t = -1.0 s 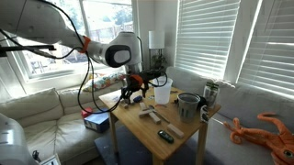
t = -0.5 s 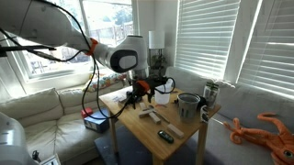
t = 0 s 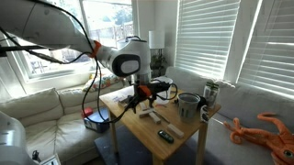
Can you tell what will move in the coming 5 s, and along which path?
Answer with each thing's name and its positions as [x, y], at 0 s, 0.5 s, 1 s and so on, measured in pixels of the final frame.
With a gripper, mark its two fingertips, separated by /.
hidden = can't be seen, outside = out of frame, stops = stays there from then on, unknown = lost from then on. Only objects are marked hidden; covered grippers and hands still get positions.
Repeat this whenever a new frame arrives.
wooden block: [146, 113] [146, 113] [146, 113] [146, 113] [145, 113] [140, 109] [133, 102] [130, 101] [126, 100] stops
gripper: [150, 108]/[136, 113] [152, 109]/[137, 114] [152, 110]/[137, 115] [152, 111]/[137, 115] [151, 112]/[138, 116] [146, 106]/[134, 111] [138, 100]/[128, 106] [133, 99]/[124, 104] [131, 99]/[122, 105] stops

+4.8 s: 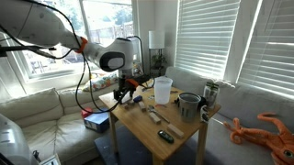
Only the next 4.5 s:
gripper: [131, 98]/[121, 104] [131, 99]/[121, 105] [131, 99]/[122, 105] [132, 99]/[122, 104] [131, 100]/[122, 105] [131, 100]/[122, 105] [133, 96]/[122, 102] [135, 89]/[123, 95] [138, 84]/[125, 89] [137, 84]/[123, 86]

